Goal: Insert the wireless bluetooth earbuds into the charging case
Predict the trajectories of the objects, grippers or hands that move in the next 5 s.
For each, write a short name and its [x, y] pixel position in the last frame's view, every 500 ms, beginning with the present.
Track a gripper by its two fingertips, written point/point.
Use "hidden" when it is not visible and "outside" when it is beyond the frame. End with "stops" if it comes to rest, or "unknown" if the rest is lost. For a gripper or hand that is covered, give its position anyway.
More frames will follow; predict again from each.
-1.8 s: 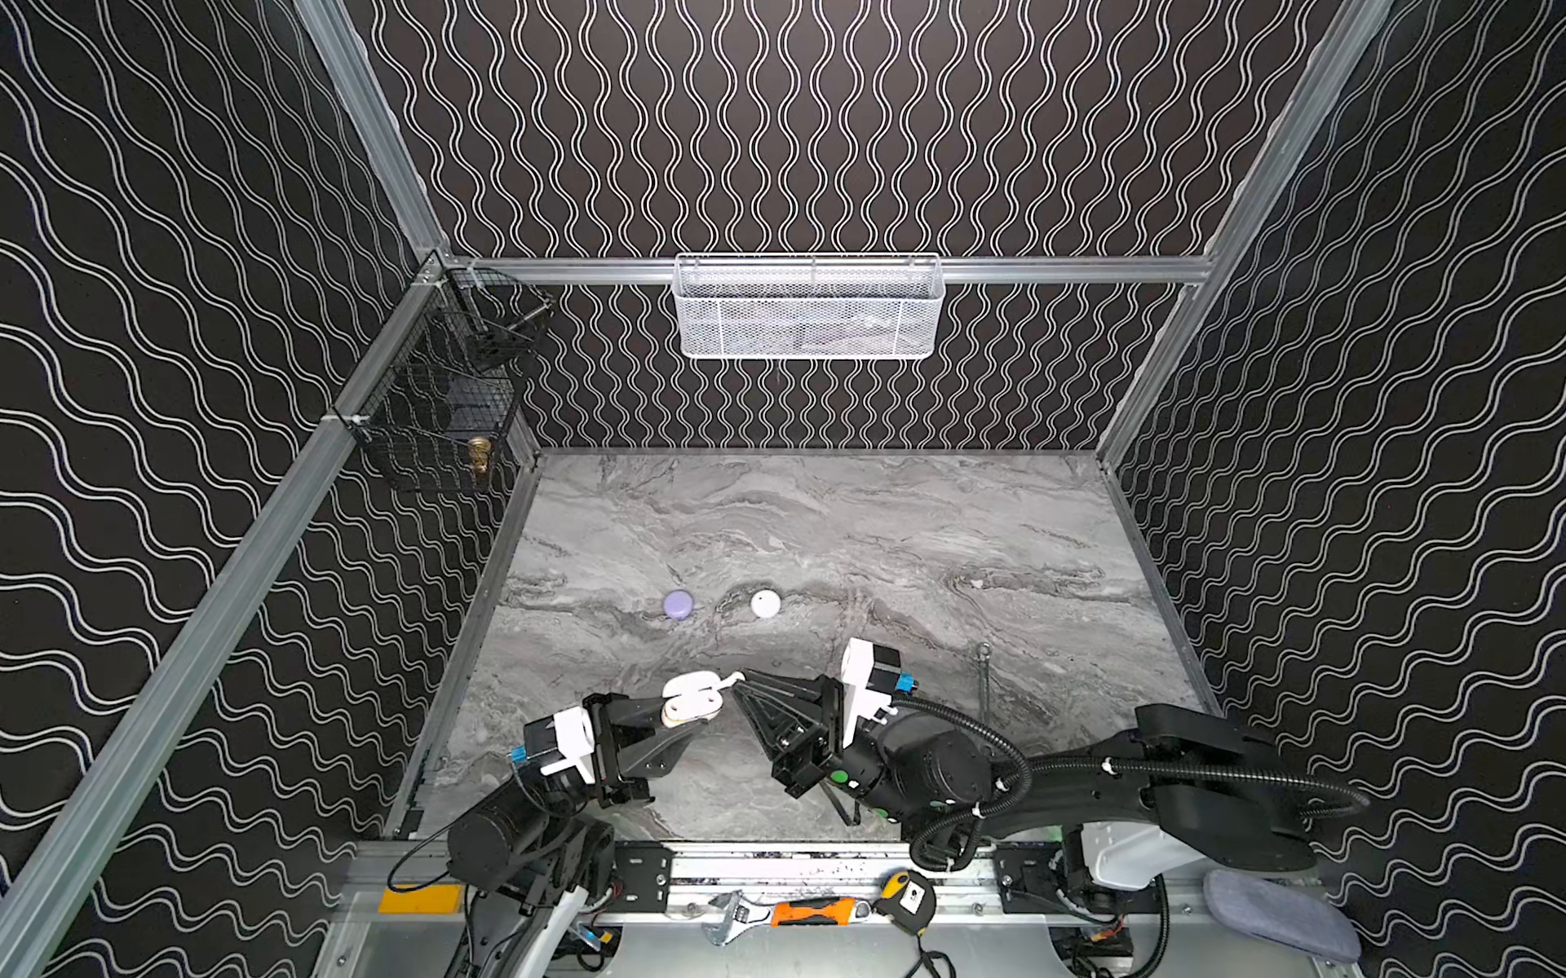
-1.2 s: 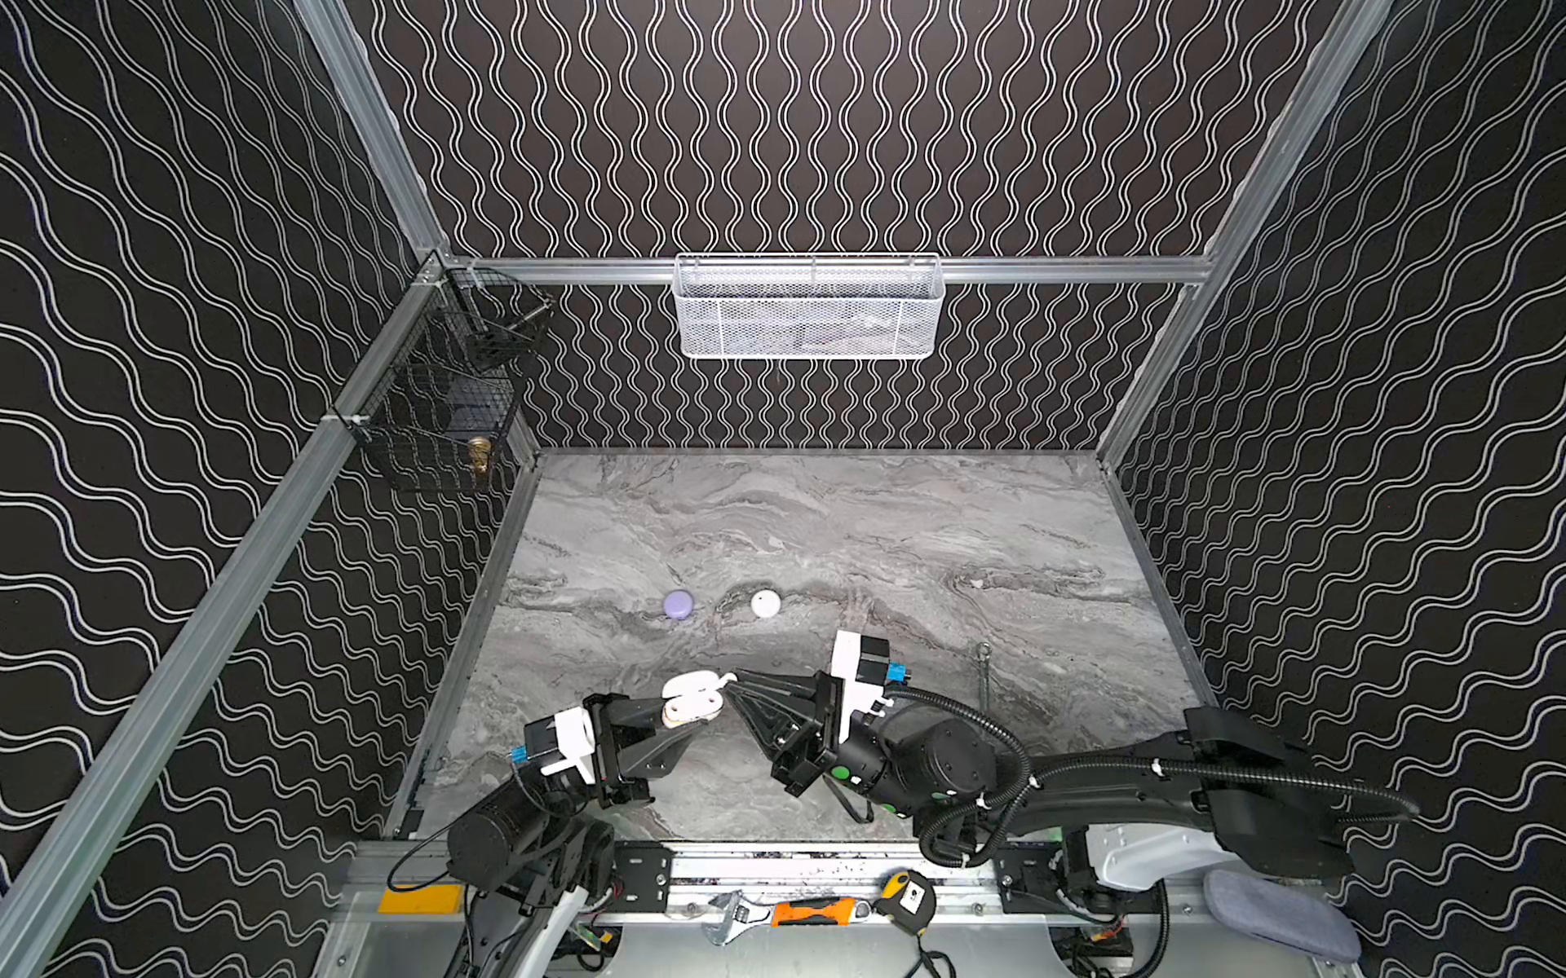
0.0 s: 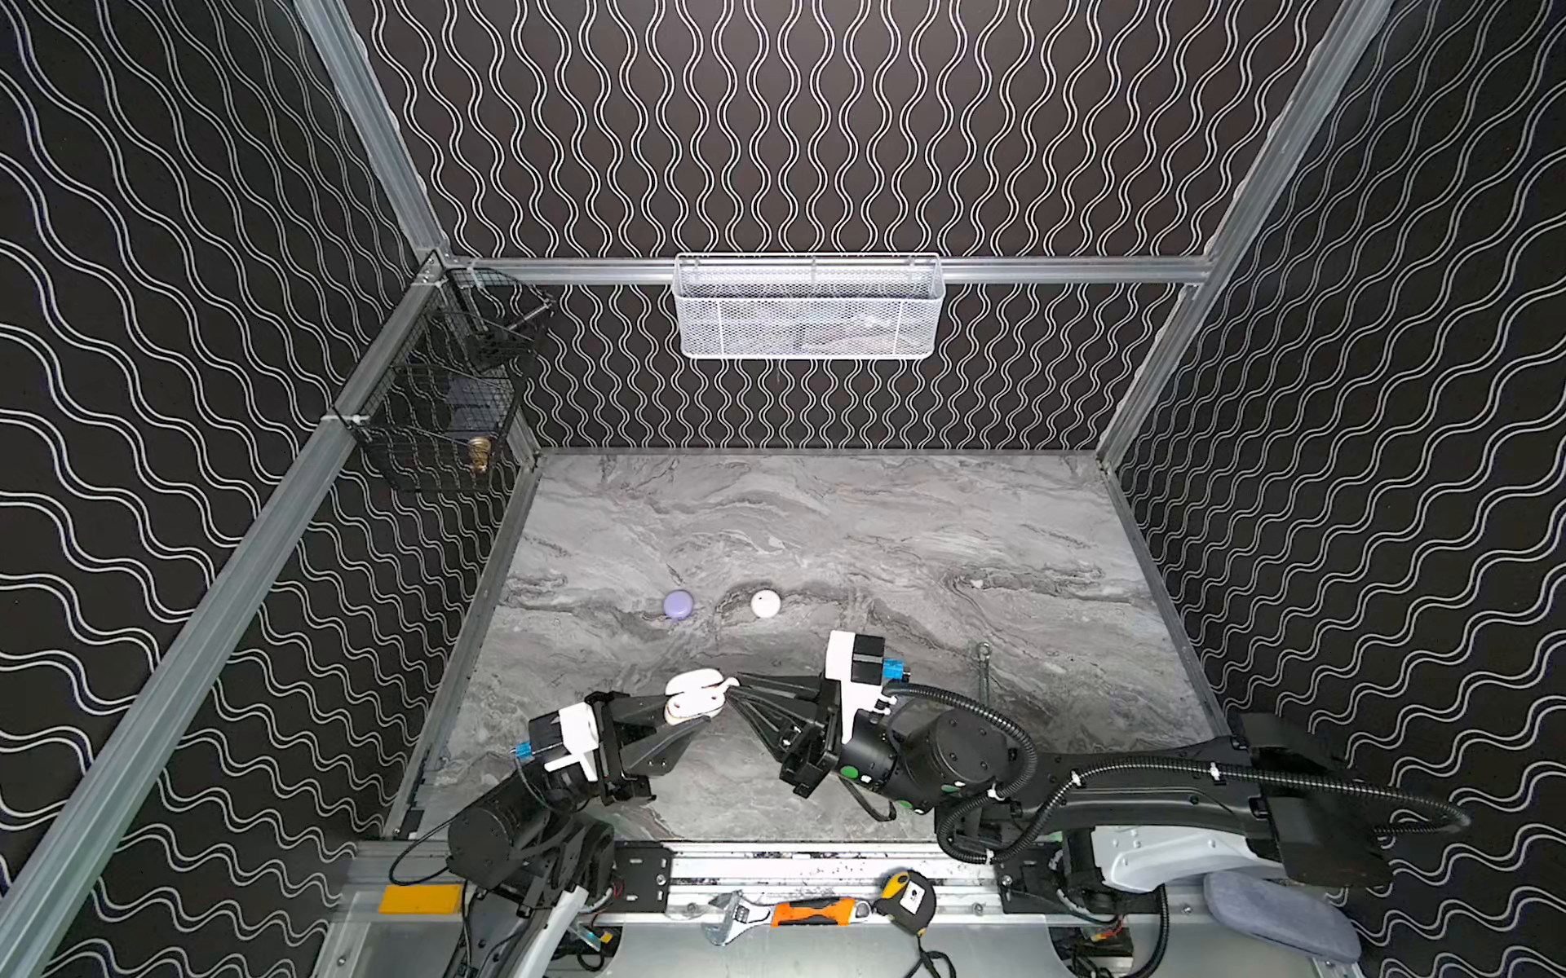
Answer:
robot's right gripper: [732, 690]/[735, 682] [720, 691]/[724, 683] [723, 690]/[727, 681] [727, 689]/[731, 681] [725, 702]/[734, 684] [757, 685]/[762, 677] [734, 680]/[736, 678] [719, 681]/[720, 679] [720, 697]/[722, 694] [752, 677]/[773, 652] [724, 661]/[748, 636]

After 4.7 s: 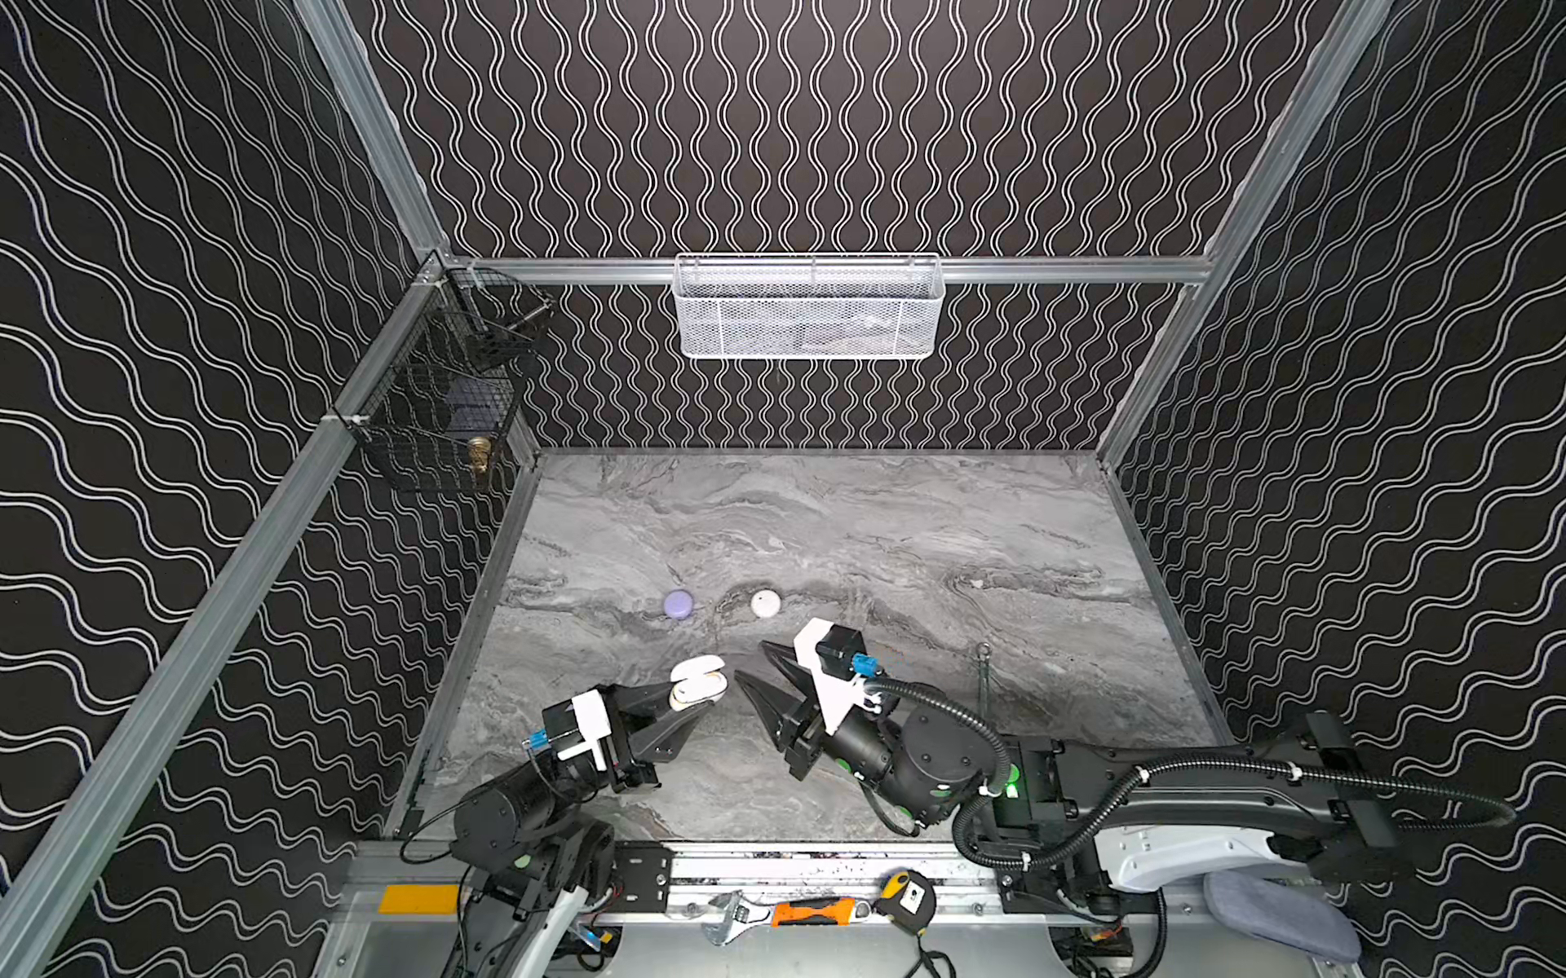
white charging case: [697, 680] [694, 677] [694, 666] [706, 647] [712, 649] [705, 652] [695, 653] stops
first white earbud: [712, 685] [711, 682] [710, 671] [719, 650] [722, 652] [715, 655] [704, 655] stops
robot's left gripper: [701, 682]/[708, 701] [701, 683]/[707, 702] [698, 674]/[705, 691] [712, 650]/[717, 661] [718, 659]/[725, 666] [708, 661]/[716, 668] [699, 663]/[708, 669] stops
robot's right gripper: [736, 673]/[759, 647] [719, 651]/[742, 627] [720, 643]/[746, 618] [852, 595]/[890, 584] [813, 673]/[846, 662] [795, 683]/[819, 672] [808, 691]/[826, 683] [803, 674]/[820, 667] [790, 648]/[806, 642] [775, 634]/[802, 626] [773, 656]/[796, 648]

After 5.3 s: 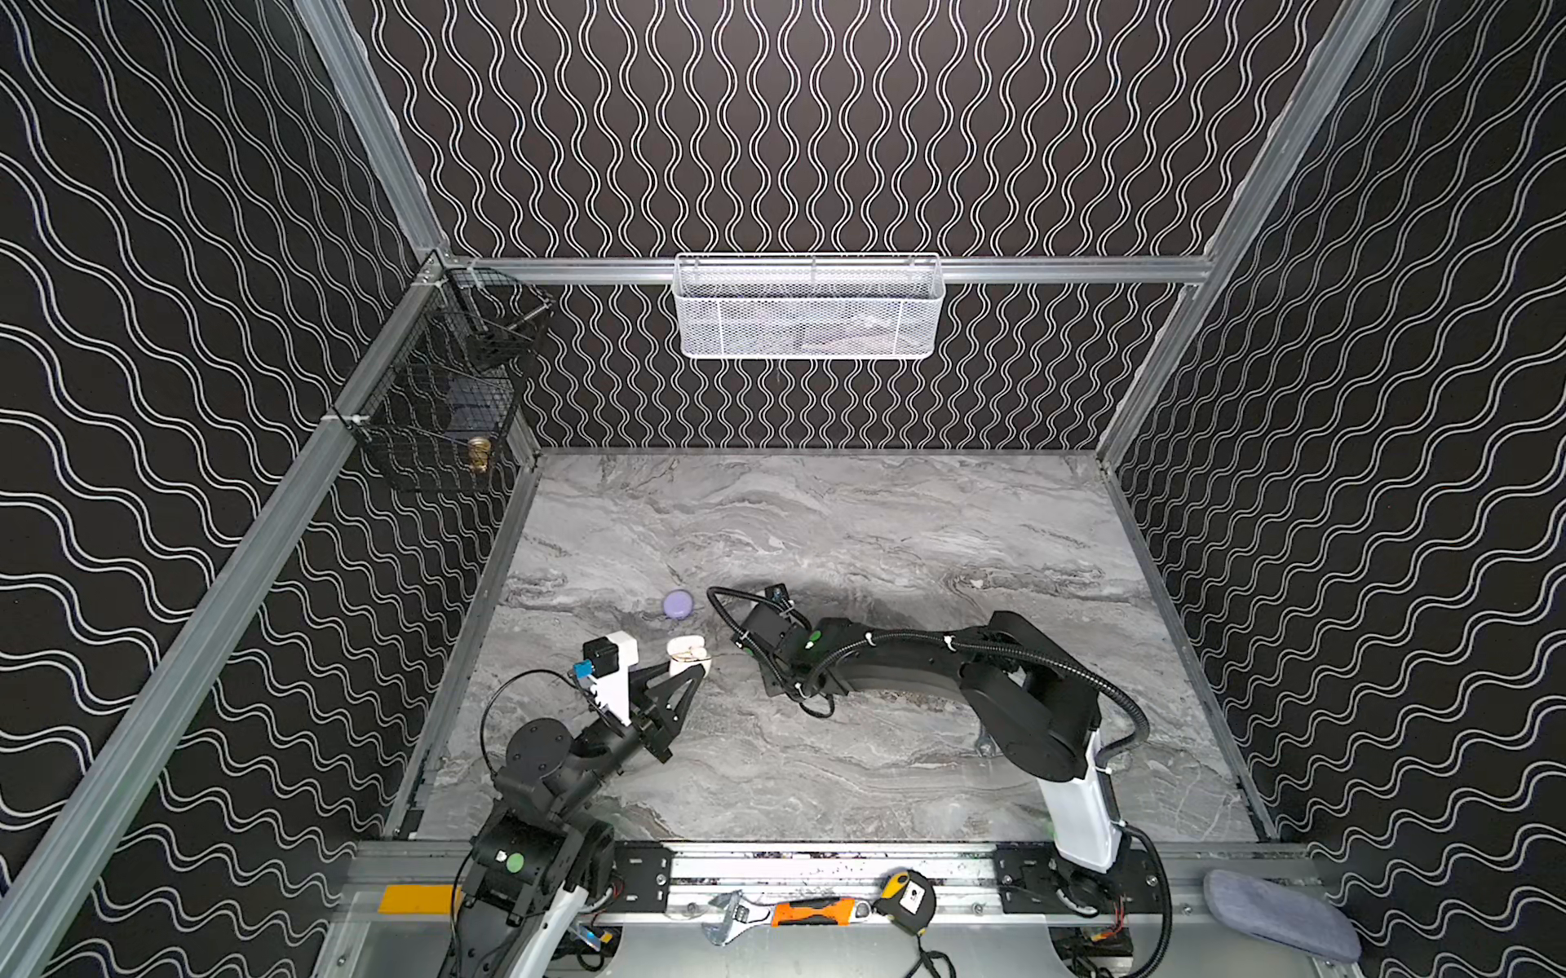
second white earbud: hidden hidden hidden hidden hidden [712, 611] [697, 626] [687, 638] stops
robot's right gripper: [780, 660]/[796, 654] [782, 665]/[802, 659] [778, 662]/[790, 658] [783, 661]/[790, 659] [787, 615]/[794, 613] [739, 609]/[748, 604] [680, 636]/[688, 629] [684, 650]/[691, 644] stops

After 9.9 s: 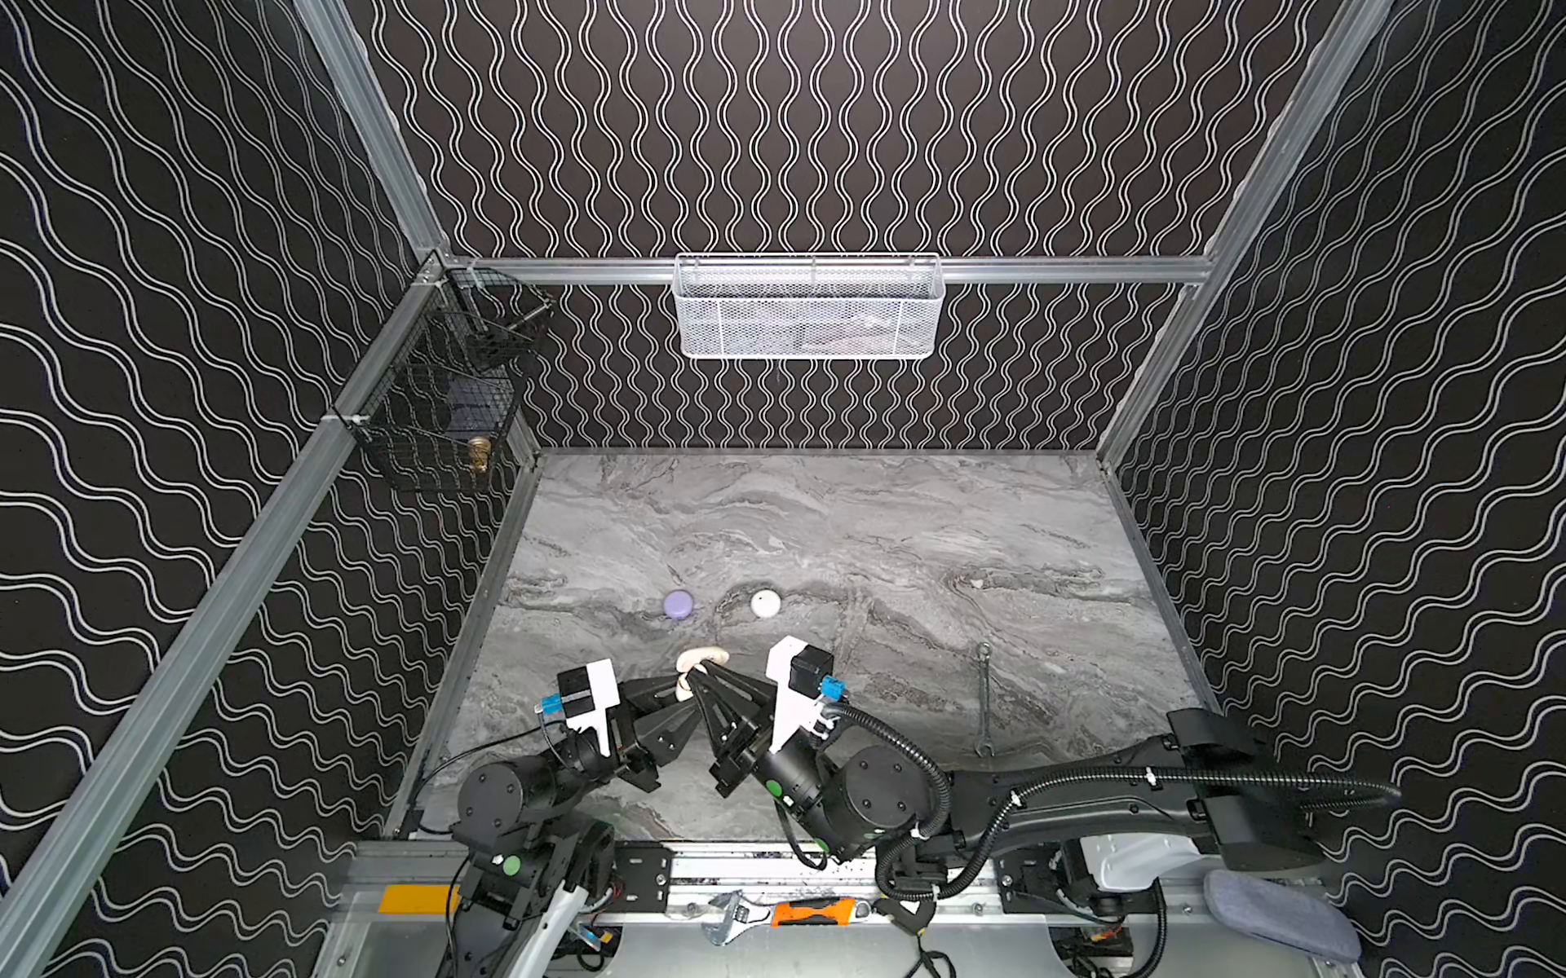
second white earbud: [692, 667] [691, 667] [691, 675] [689, 682] [688, 683] [691, 686] [695, 690] [691, 699] [685, 708] [686, 708] [692, 692]
robot's left gripper: [706, 677]/[712, 693] [707, 679]/[712, 695] [711, 691]/[715, 708] [709, 692]/[713, 710] [708, 692]/[712, 710] [709, 693]/[713, 711] [711, 694]/[715, 711] [710, 695]/[713, 713] [705, 706]/[708, 726] [705, 706]/[709, 726] [710, 687]/[715, 705]
robot's right gripper: [693, 673]/[700, 668] [690, 674]/[697, 669] [694, 687]/[701, 681] [688, 688]/[695, 681] [685, 689]/[692, 682] [683, 692]/[696, 678] [683, 695]/[705, 674] [684, 712]/[716, 677] [701, 707]/[739, 669] [741, 693]/[773, 665] [785, 600]/[804, 588]

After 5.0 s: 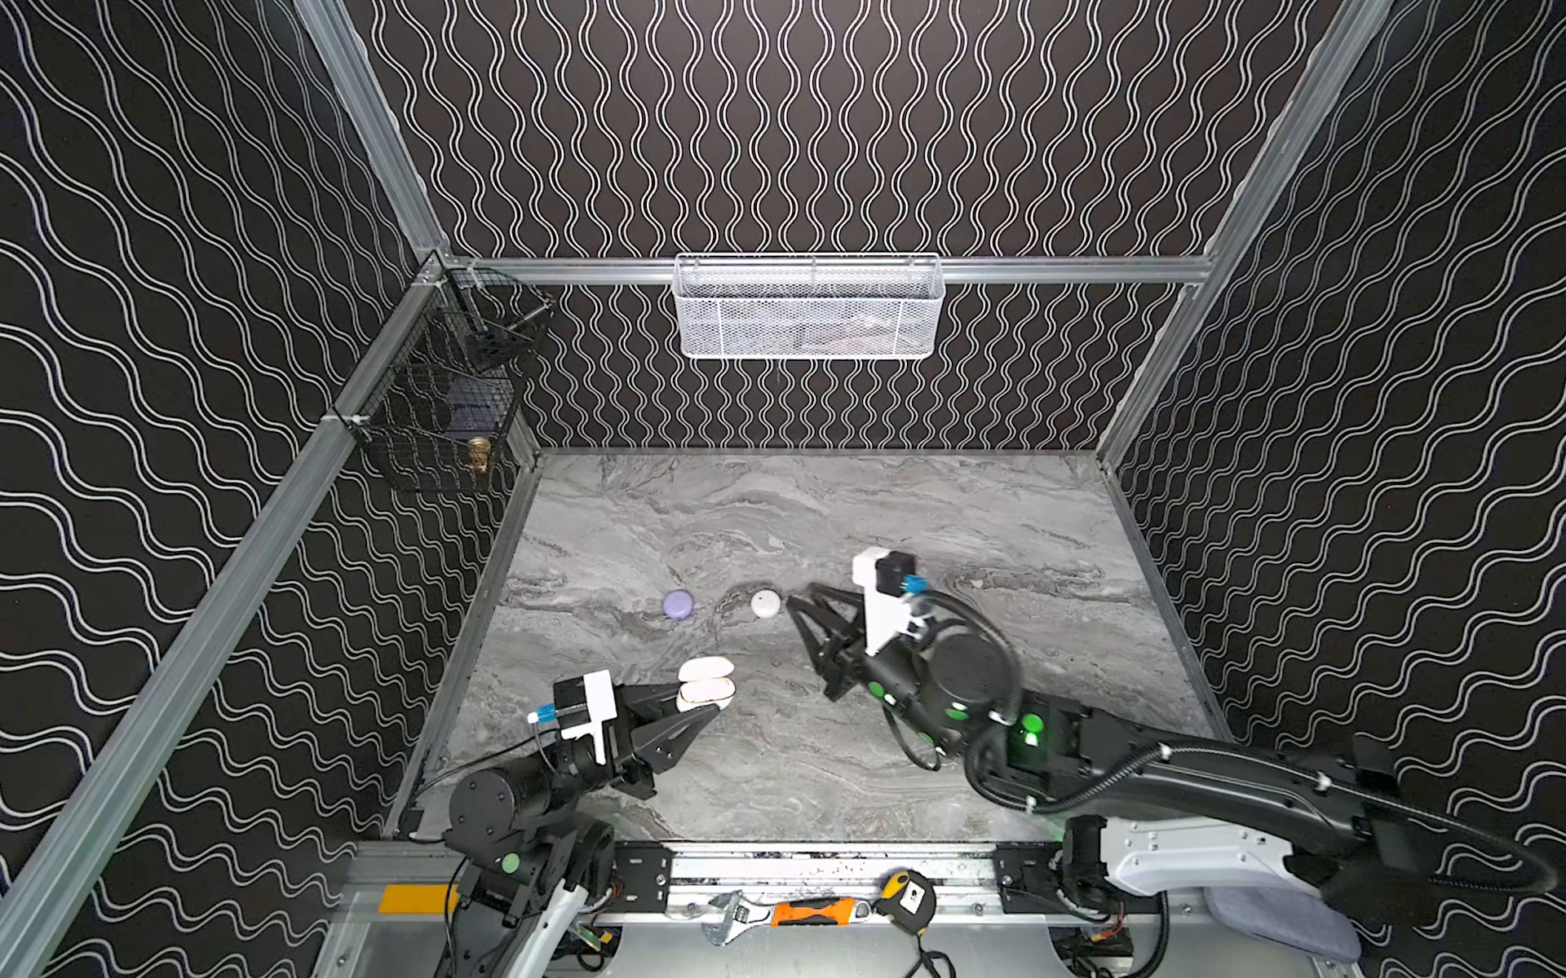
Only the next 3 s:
white charging case: [705, 682] [706, 682] [730, 679] [831, 661] [867, 643] [868, 630] [867, 629]
robot's left gripper: [710, 687]/[715, 705] [708, 687]/[714, 704] [722, 657]/[728, 670] [839, 665]/[847, 670] [873, 643]/[883, 645] [827, 613]/[877, 625] [614, 592]/[675, 593]
robot's right gripper: [785, 601]/[803, 588] [702, 654]/[712, 637] [770, 623]/[791, 601] [998, 535]/[1061, 564] [1047, 551]/[1105, 586] [1036, 580]/[1097, 601] [1034, 575]/[1096, 591]

